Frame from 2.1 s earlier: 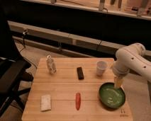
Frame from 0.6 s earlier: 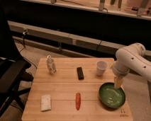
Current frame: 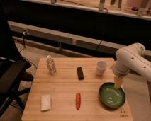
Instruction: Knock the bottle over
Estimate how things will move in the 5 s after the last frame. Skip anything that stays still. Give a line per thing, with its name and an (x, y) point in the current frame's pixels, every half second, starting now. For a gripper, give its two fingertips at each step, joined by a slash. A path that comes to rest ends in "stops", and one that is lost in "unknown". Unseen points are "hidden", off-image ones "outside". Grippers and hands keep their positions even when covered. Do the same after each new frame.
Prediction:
robot's right gripper: (116, 87)/(112, 70) (115, 86)/(110, 69) (114, 84)/(109, 68) (113, 83)/(108, 67) (112, 82)/(106, 66) (111, 80)/(104, 65) (109, 79)/(102, 63) (107, 77)/(99, 62) (105, 76)/(97, 62) (103, 75)/(94, 61) (101, 74)/(92, 60)

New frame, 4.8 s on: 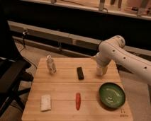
robot's right gripper: (102, 75)/(93, 61) (100, 74)/(90, 60) (99, 73)/(88, 60) (96, 72)/(85, 59) (94, 71)/(83, 58) (90, 69)/(79, 58) (88, 68)/(76, 57) (85, 67)/(73, 57) (83, 66)/(70, 57) (82, 66)/(69, 57) (80, 65)/(67, 57)

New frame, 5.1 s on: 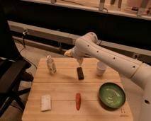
robot's right gripper: (79, 65)/(66, 57) (77, 64)/(64, 56) (74, 64)/(61, 56) (73, 63)/(60, 56) (72, 63)/(58, 56) (69, 63)/(56, 56) (67, 63)/(54, 57) (65, 63)/(52, 57) (63, 63)/(50, 58) (62, 63)/(48, 58) (61, 63)/(47, 58)

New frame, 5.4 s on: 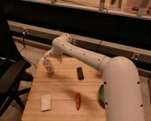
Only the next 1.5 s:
robot's right gripper: (60, 63)/(46, 58) (58, 63)/(48, 59) (57, 63)/(48, 60) (55, 62)/(50, 61)

